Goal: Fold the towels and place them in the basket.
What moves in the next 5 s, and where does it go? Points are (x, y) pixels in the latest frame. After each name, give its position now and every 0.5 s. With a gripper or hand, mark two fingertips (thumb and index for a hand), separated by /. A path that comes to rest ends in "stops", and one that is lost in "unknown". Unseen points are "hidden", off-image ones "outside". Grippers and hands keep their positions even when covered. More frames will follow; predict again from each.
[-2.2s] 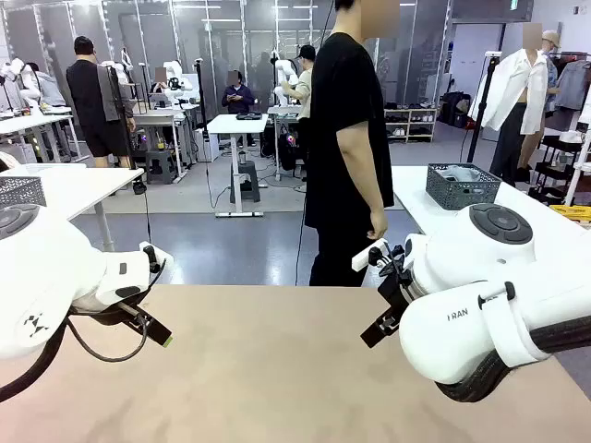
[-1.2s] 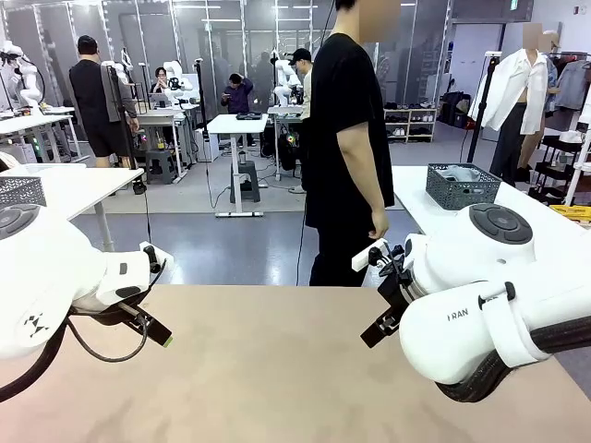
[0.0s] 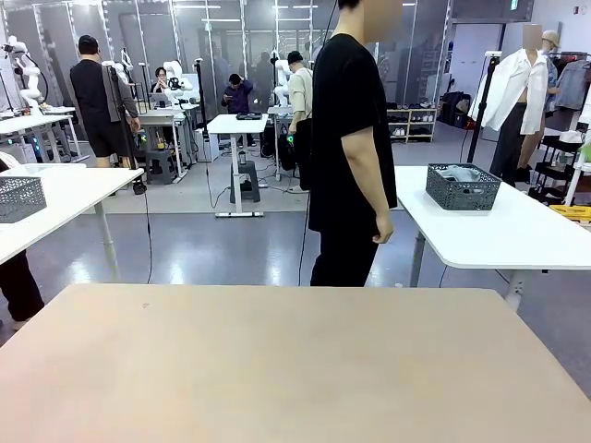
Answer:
gray perforated basket: (463, 186) (463, 186) (462, 186) (458, 183) (445, 165) (452, 148) (460, 131) (468, 126) (479, 170) (489, 213) (529, 219)
gray towel: (459, 175) (459, 175) (459, 175) (454, 173) (438, 162) (431, 164) (424, 167) (418, 169) stops
hand on the left: (387, 239)/(375, 241) (428, 200)/(424, 206) (463, 170)/(467, 180) (470, 171)/(475, 182) (457, 153)/(460, 163) (464, 139)/(467, 148) (470, 126)/(473, 133) (474, 124)/(477, 131) (468, 171)/(471, 180) (463, 219)/(464, 229) (397, 241)/(392, 250)
hand on the right: outside outside (413, 150)/(419, 154) outside (426, 145)/(433, 148) (429, 132)/(436, 136) (432, 119)/(440, 124) (437, 115)/(446, 121) (452, 151)/(462, 155) (466, 186)/(478, 188) (472, 181)/(485, 182)
robot's right gripper: outside/(584, 156) outside stops

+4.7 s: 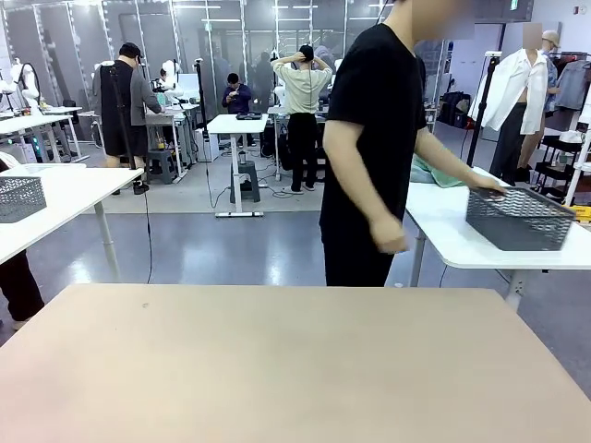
gray perforated basket: (519, 218) (536, 220) (547, 221) stops
green towel with loop: (434, 162) (434, 162) (434, 161) (432, 159) (440, 142) (436, 137) (383, 181) (329, 224) (282, 233) (258, 312) (264, 367)
hand on the left: (404, 240)/(403, 250) (393, 242)/(385, 250) (394, 242)/(382, 249) (400, 242)/(387, 248) (391, 240)/(378, 246) (376, 224)/(368, 232) (342, 206)/(340, 214) (308, 187)/(313, 196) (236, 190)/(236, 202) (199, 219)/(195, 234) (212, 289)/(211, 305)
hand on the right: (491, 190)/(506, 193) (459, 175)/(471, 174) (428, 162)/(437, 158) (415, 150)/(419, 146) (433, 127)/(440, 121) (435, 119)/(446, 114) (393, 157)/(401, 160) (350, 194)/(357, 207) (337, 198)/(333, 211) (344, 221)/(337, 235) (342, 293)/(334, 308)

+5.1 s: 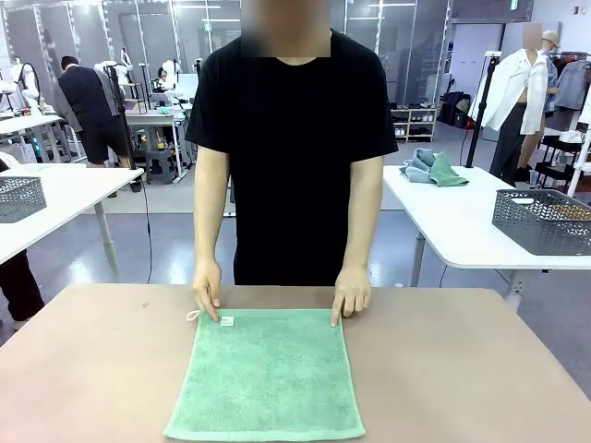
hand on the left: (217, 305)/(217, 321) (220, 284)/(218, 298) (231, 274)/(231, 283) (253, 284)/(247, 293) (296, 274)/(286, 280) (390, 229)/(379, 234) (361, 222)/(352, 229) (332, 215)/(325, 224) (311, 206)/(306, 215) outside (425, 131)/(426, 138)
hand on the right: (341, 309)/(333, 325) (339, 284)/(350, 297) (366, 255)/(378, 262) (356, 237)/(365, 246) (355, 221)/(358, 229) outside outside outside (427, 180)/(434, 182) outside (418, 126)/(426, 126)
robot's left gripper: outside outside outside outside outside outside outside/(10, 294) outside/(13, 296) (78, 379)/(95, 324) (127, 392)/(147, 341) (154, 411)/(172, 363)
robot's right gripper: outside outside outside outside (555, 184)/(536, 217) (463, 256)/(460, 302) (445, 279)/(444, 323) (445, 276)/(444, 321) (405, 315)/(406, 360) (354, 353)/(361, 401) (338, 374)/(348, 422)

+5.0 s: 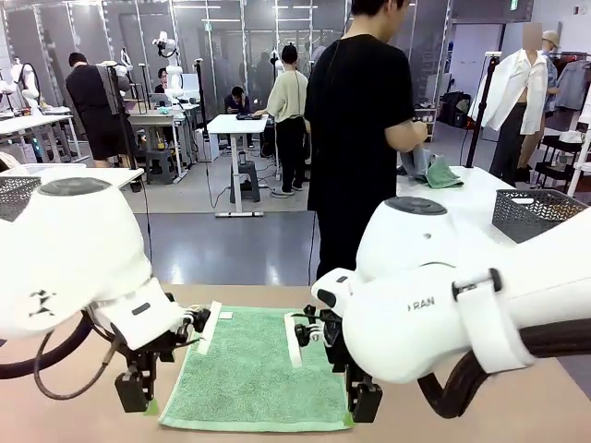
gray towel: (415, 161) (412, 168) (410, 176) (426, 164) (444, 158) (446, 193) (437, 201) (434, 202) (439, 203) (443, 205) (444, 205)
hand on the left: (425, 131)/(426, 138) (426, 141)/(426, 149) (427, 150)/(426, 160) (453, 138)/(452, 148) (473, 133)/(473, 143) (447, 181)/(442, 192) (435, 194)/(429, 203) (450, 193)/(445, 203) (464, 199)/(461, 207) (457, 208)/(453, 216) outside
hand on the right: (418, 126)/(426, 126) (414, 129)/(422, 128) (410, 131)/(418, 131) (425, 122)/(434, 119) (440, 112)/(450, 106) outside outside outside outside (423, 182)/(429, 186) (422, 182)/(428, 186)
robot's left gripper: (154, 411)/(172, 363) (166, 437)/(181, 389) (169, 440)/(181, 392) (169, 440)/(182, 392) (172, 441)/(187, 394) outside/(186, 401) (179, 435)/(183, 421) (183, 421)/(183, 420) (185, 419)/(185, 418) (187, 408)/(188, 407) (179, 395)/(180, 393)
robot's right gripper: (338, 374)/(348, 422) (340, 397)/outside (341, 399)/outside (340, 400)/outside (335, 399)/outside (332, 403)/outside (332, 408)/(337, 441) (332, 408)/(334, 431) (334, 418)/(334, 423) (335, 402)/(336, 407) (336, 372)/(337, 377)

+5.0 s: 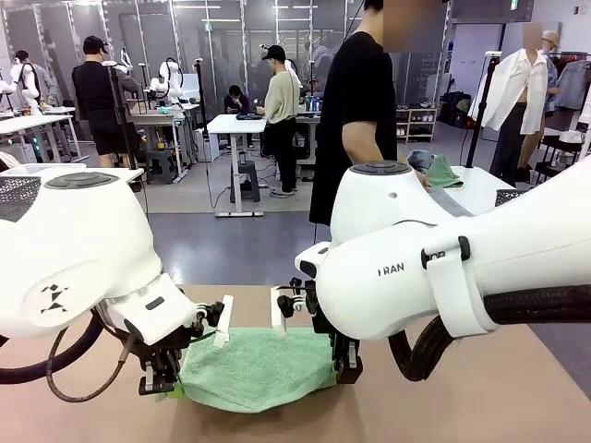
green towel with loop: (260, 368) (260, 364) (262, 358) (264, 354) stops
hand on the right: (422, 182)/(428, 186) (417, 173)/(430, 175) (424, 171)/(436, 170) (429, 170)/(440, 169) outside outside outside outside outside outside outside
robot's left gripper: (179, 395)/(180, 393) (182, 360)/(182, 359) (202, 336)/(202, 335) (206, 330)/(206, 329) (203, 335)/(205, 312) (199, 321)/(197, 295) (191, 321)/(166, 300) (180, 323)/(150, 302) (183, 321)/(152, 302) (112, 256)/(70, 233) outside
robot's right gripper: (336, 372)/(337, 377) (323, 351)/(324, 355) (329, 333)/(330, 336) (326, 323)/(326, 328) (324, 308)/(327, 331) (332, 290)/(329, 319) (355, 300)/(331, 325) (361, 309)/(330, 331) (360, 312)/(329, 332) (364, 332)/(328, 339) (364, 340)/(326, 344)

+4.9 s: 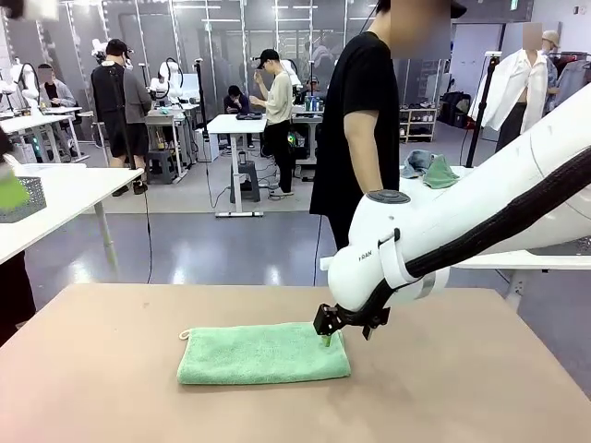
green towel with loop: (264, 353) (264, 353) (264, 353) (265, 353) (278, 353) (299, 351) (322, 349) (325, 348) (307, 349) (301, 352) (300, 353)
green towel: (442, 174) (442, 174) (442, 173) (441, 173) (434, 165) (422, 153) (412, 149) (414, 163) hidden hidden hidden
hand on the left: outside (413, 210)/(406, 218) outside outside outside outside outside (433, 148)/(437, 155) outside outside outside
hand on the right: outside outside outside (433, 185)/(443, 178) (430, 168)/(441, 162) (426, 141)/(436, 135) (422, 124)/(433, 119) (423, 135)/(433, 131) (415, 138)/(425, 137) outside outside
robot's left gripper: (7, 202)/outside outside outside outside outside outside stops
robot's right gripper: (364, 339)/(326, 344) (362, 346)/(324, 348) (347, 355)/(334, 355) (339, 355)/(339, 355) (338, 353)/(337, 353) (342, 343)/(341, 343) (391, 318)/(390, 318) (366, 308)/(364, 309) (302, 317)/(300, 317) (278, 340)/(267, 343) (284, 332)/(252, 340)

